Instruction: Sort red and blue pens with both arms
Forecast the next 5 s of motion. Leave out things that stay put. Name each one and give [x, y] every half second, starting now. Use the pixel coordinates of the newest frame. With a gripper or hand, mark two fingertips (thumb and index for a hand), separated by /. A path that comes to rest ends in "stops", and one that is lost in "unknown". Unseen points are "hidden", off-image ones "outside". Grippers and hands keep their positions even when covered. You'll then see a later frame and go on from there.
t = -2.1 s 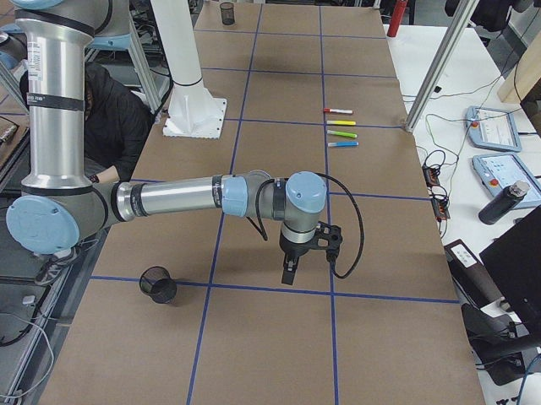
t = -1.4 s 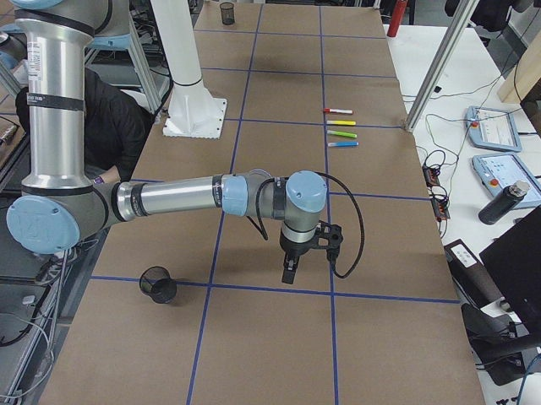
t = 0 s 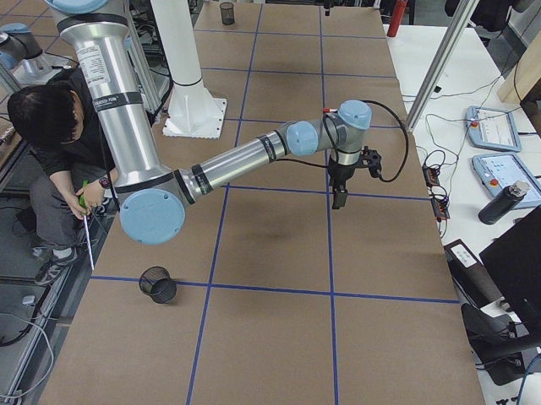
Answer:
hand on the left: [85, 212]/[82, 219] [90, 210]/[85, 218] [94, 208]/[87, 217] [97, 206]/[90, 216] [99, 206]/[92, 216] [100, 206]/[93, 216] [102, 206]/[97, 215] [105, 205]/[103, 214] [109, 204]/[109, 213] stops
hand on the right: [77, 193]/[86, 209] [79, 192]/[89, 208] [81, 190]/[91, 207] [84, 188]/[94, 205] [87, 188]/[97, 205] [89, 188]/[99, 205] [90, 188]/[101, 202] [88, 185]/[96, 197] [85, 182]/[88, 192] [82, 178]/[82, 186] [81, 171]/[82, 180]
robot's left gripper: [330, 11]/[326, 18] [335, 35]/[332, 43] [336, 63]/[332, 71] [339, 80]/[336, 91] [337, 94]/[335, 105] [336, 99]/[334, 110] [336, 103]/[334, 112] [333, 107]/[331, 115] [331, 110]/[331, 116] stops
robot's right gripper: [332, 188]/[335, 210] [329, 173]/[333, 193] [322, 161]/[325, 180] [323, 152]/[326, 171] stops

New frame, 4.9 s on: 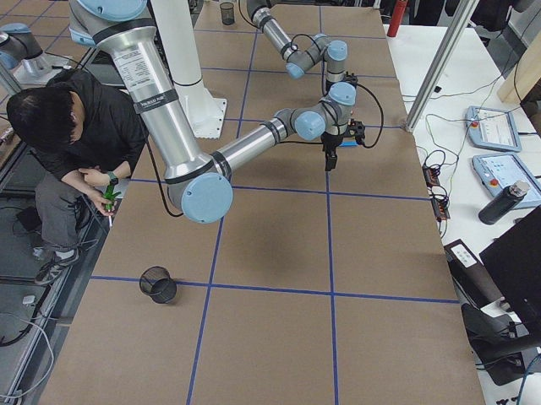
white pen with red cap: hidden hidden hidden hidden [361, 82] [362, 79] [363, 75] [363, 75] [360, 73] [356, 71] [353, 69]
hand on the left: [111, 202]/[112, 214] [99, 202]/[98, 216] [89, 203]/[86, 218] [95, 203]/[92, 217] [101, 203]/[99, 216] [104, 204]/[104, 217] [106, 206]/[107, 218] [98, 209]/[98, 220] [93, 213]/[93, 224] [89, 216]/[90, 227] [86, 217]/[86, 228]
hand on the right: [80, 170]/[83, 181] [82, 171]/[79, 178] [85, 173]/[76, 177] [85, 177]/[81, 185] [85, 182]/[85, 193] [85, 184]/[87, 196] [85, 185]/[87, 196] [82, 189]/[86, 198] [83, 194]/[88, 203] [84, 199]/[91, 208] [84, 201]/[91, 211]
robot's left gripper: [331, 111]/[330, 116] [330, 111]/[330, 116] [330, 112]/[330, 115] [336, 108]/[336, 110] [349, 93]/[349, 94] [355, 80]/[356, 82] [355, 79]/[355, 80] [355, 79]/[355, 80] [354, 78]/[354, 80] [347, 74]/[347, 76] [344, 72]/[345, 73]
robot's right gripper: [325, 152]/[328, 170] [325, 152]/[328, 170] [325, 152]/[328, 170] [326, 151]/[329, 169] [330, 138]/[332, 156] [335, 130]/[338, 147] [337, 133]/[340, 148] [334, 134]/[338, 147] [333, 141]/[335, 150] stops

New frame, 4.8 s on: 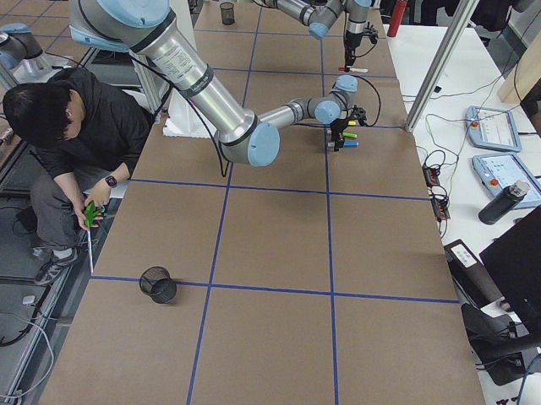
blue pen: [343, 144] [343, 144] [344, 144] [348, 140] [352, 141] [349, 170] [346, 200] [313, 239] [279, 276] [243, 279] [207, 280]
white pen with red cap: [353, 69] [352, 69] [352, 68] [351, 61] [350, 51] [349, 28] [347, 6] hidden hidden hidden hidden
hand on the left: [87, 219]/[88, 230] [85, 215]/[83, 226] [83, 211]/[79, 223] [85, 209]/[80, 221] [87, 207]/[80, 218] [86, 206]/[79, 217] [85, 204]/[78, 216] outside outside outside outside
hand on the right: [85, 202]/[92, 211] [82, 200]/[89, 211] [79, 201]/[86, 213] [78, 223]/[83, 236] [78, 242]/[80, 255] [77, 241]/[80, 253] [77, 241]/[79, 252] outside outside outside outside
robot's left gripper: [345, 72]/[345, 74] [344, 71]/[344, 73] [344, 71]/[344, 73] [343, 70]/[344, 72] [342, 54]/[342, 55] [343, 31]/[343, 32] [339, 9]/[339, 11] outside outside outside outside
robot's right gripper: [333, 141]/[336, 151] [333, 142]/[335, 150] [333, 144]/[334, 148] [337, 141]/[338, 143] [342, 141]/[343, 143] [341, 172]/[343, 174] [334, 204]/[336, 207] [310, 239]/[312, 242] [264, 274]/[265, 279] [227, 282]/[226, 287] [194, 268]/[192, 273]

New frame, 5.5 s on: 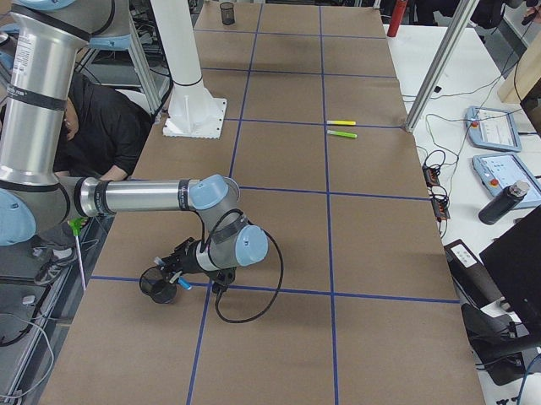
blue pen: [173, 273] [162, 269] [151, 264] [148, 269] [148, 273] [147, 277] [151, 279] [156, 281] stops
robot's right gripper: [163, 262]/[160, 267] [148, 254]/[145, 259] [146, 248]/[142, 253] [143, 254]/[138, 258] [140, 258]/[135, 262] [140, 260]/[135, 265] [152, 259]/[132, 279] [174, 268]/[155, 294] [218, 295]/[203, 324] [279, 291]/[265, 317] [305, 272]/[294, 299]

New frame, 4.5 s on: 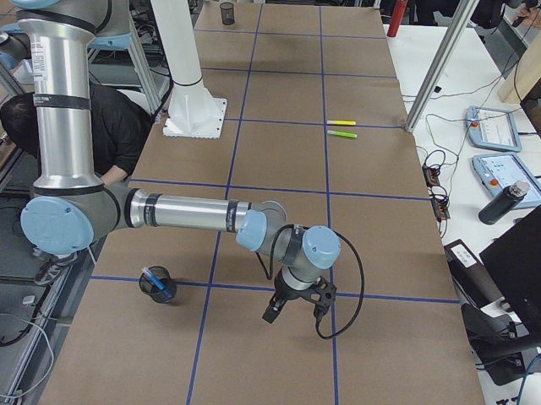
robot's left gripper: outside outside outside outside outside outside [223, 1]/[225, 1] outside/[235, 0] outside outside outside
robot's right gripper: [281, 290]/[267, 316] [306, 271]/[294, 298] [308, 264]/[298, 290] [309, 262]/[299, 288] [309, 261]/[299, 287] [310, 259]/[300, 286] [309, 259]/[299, 286] [309, 258]/[300, 284] [312, 254]/[303, 280] [313, 243]/[307, 269] [318, 230]/[314, 255]

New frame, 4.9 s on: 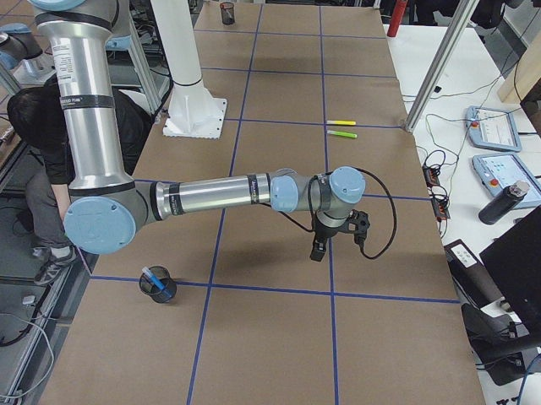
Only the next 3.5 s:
robot's right gripper: [317, 231]/[313, 257] [320, 225]/[317, 251] [316, 234]/[312, 261] [311, 253]/[305, 281] [303, 262]/[295, 290] stops

